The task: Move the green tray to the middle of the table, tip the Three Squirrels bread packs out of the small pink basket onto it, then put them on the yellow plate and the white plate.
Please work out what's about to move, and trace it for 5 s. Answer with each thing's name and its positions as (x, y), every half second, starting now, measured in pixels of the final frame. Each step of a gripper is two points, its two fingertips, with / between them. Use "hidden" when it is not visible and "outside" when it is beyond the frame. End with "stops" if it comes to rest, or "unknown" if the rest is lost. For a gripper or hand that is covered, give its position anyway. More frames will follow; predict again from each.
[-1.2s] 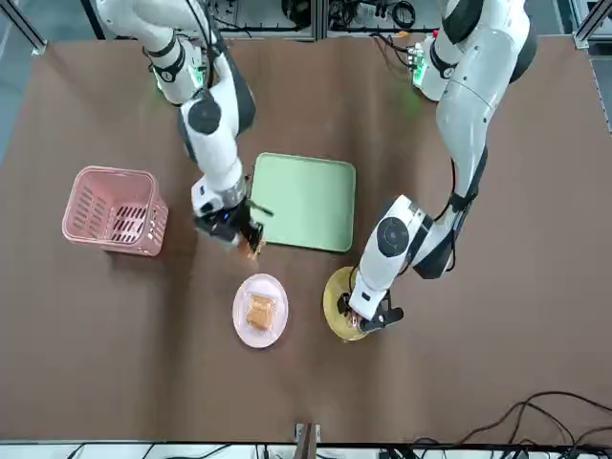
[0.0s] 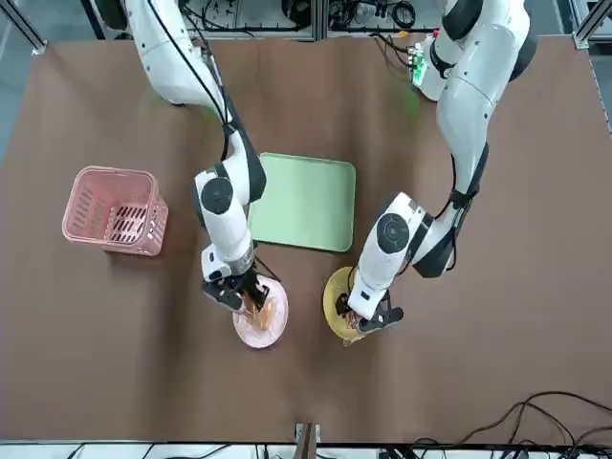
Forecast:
right gripper: (345, 316)/(362, 328) (346, 313)/(364, 326) (352, 309)/(372, 323) (403, 302)/(424, 318) (465, 296)/(487, 313) (512, 283)/(534, 301) (533, 260)/(555, 278) (532, 230)/(553, 249) (518, 208)/(539, 227) (508, 212)/(528, 231) (503, 216)/(522, 235)

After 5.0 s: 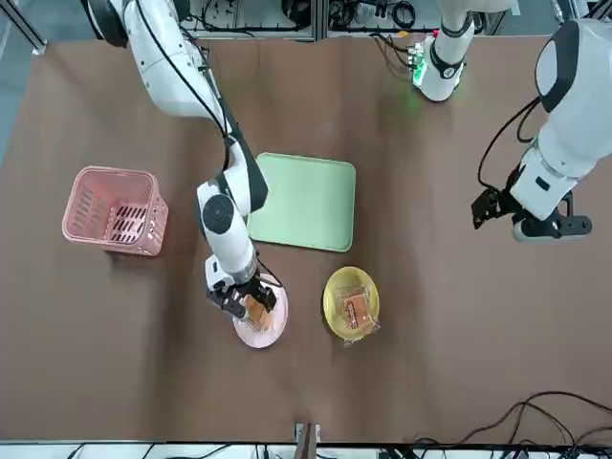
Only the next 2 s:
left gripper: (244, 317)/(270, 307) (204, 315)/(225, 305) (124, 301)/(144, 289) (40, 282)/(62, 268) outside
right gripper: (503, 216)/(522, 235) (511, 208)/(531, 227) (518, 206)/(538, 225) (518, 212)/(540, 231) (517, 217)/(538, 236)

